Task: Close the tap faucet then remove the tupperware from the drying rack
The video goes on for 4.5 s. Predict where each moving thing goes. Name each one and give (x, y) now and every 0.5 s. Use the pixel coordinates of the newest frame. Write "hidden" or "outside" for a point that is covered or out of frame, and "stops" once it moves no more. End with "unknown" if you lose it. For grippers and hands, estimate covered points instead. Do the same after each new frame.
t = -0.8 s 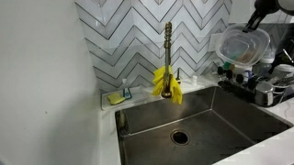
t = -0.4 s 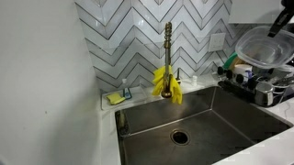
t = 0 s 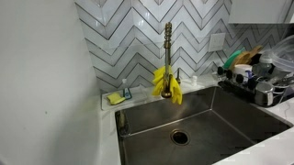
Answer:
clear plastic tupperware: (292, 55) hidden hidden hidden hidden hidden (292, 110) hidden hidden hidden

